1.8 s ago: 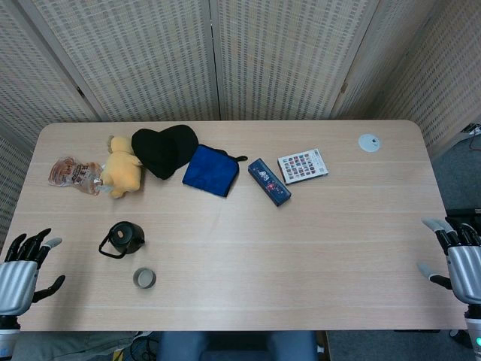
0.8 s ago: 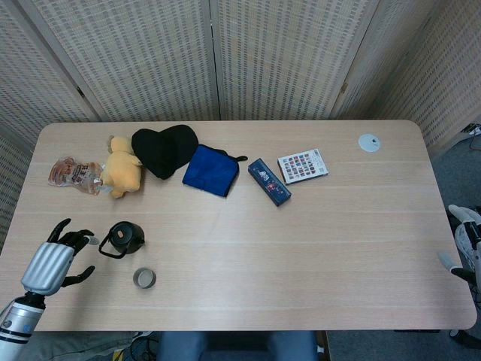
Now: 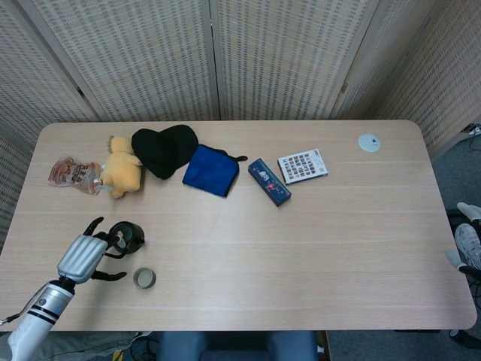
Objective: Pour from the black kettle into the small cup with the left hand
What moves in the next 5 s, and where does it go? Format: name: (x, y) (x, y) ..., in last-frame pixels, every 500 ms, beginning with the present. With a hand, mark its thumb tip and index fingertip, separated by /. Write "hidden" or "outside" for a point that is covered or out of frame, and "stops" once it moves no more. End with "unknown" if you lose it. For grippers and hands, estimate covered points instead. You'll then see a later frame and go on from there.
black kettle: (124, 238) (124, 238) (124, 238) (124, 239) (125, 241) (125, 242) (125, 242) (124, 243) (121, 245) (115, 243) (109, 235)
left hand: (126, 273)/(124, 247) (127, 273)/(121, 249) (128, 273)/(119, 251) (130, 274)/(121, 252) (132, 276)/(120, 255) (132, 279)/(116, 259) (132, 281)/(115, 263) (133, 277)/(115, 266) (136, 260)/(115, 258) (131, 241)/(104, 242) (124, 226)/(98, 233)
right hand: (446, 251)/(458, 204) (450, 248)/(463, 202) (453, 247)/(467, 201) (455, 249)/(470, 202) (458, 250)/(473, 204) (458, 251)/(474, 205) (458, 251)/(474, 206) (458, 250)/(474, 204) (459, 249)/(475, 203) (460, 250)/(476, 205) (461, 251)/(478, 206)

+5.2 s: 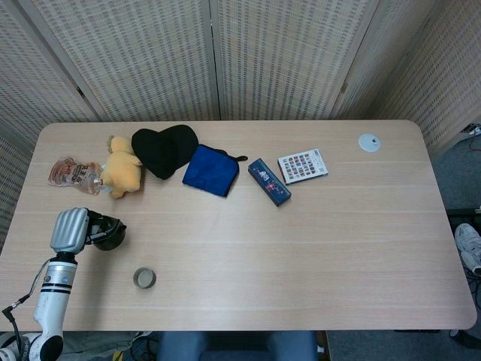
black kettle: (107, 233) (104, 232) (103, 237) (104, 248) (109, 257) (114, 263) stops
left hand: (119, 221)/(96, 229) (113, 219)/(94, 227) (113, 226)/(93, 234) (115, 238)/(95, 246) (121, 250)/(100, 256) (126, 257)/(107, 263) (130, 262)/(111, 267) (130, 266)/(111, 270) stops

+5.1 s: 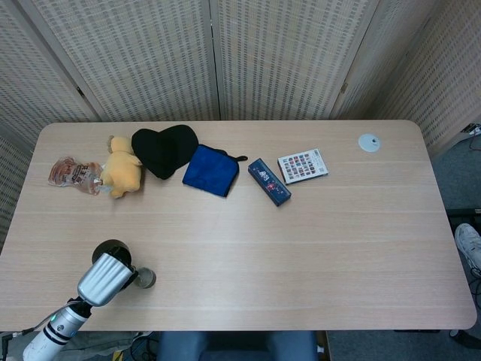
black kettle: (113, 262) (119, 265) (123, 258) (129, 252) (126, 243) (121, 238) stops
left hand: (129, 268)/(110, 270) (133, 265)/(113, 269) (134, 252)/(115, 263) (135, 243)/(114, 250) (135, 232)/(110, 239) (133, 228)/(109, 234) (132, 229)/(110, 235) (128, 231)/(112, 238) (126, 233)/(117, 238) (125, 234)/(115, 226) (92, 254)/(89, 232)
right hand: outside outside outside outside outside outside outside outside outside (467, 254)/(479, 212) (437, 259)/(446, 214)

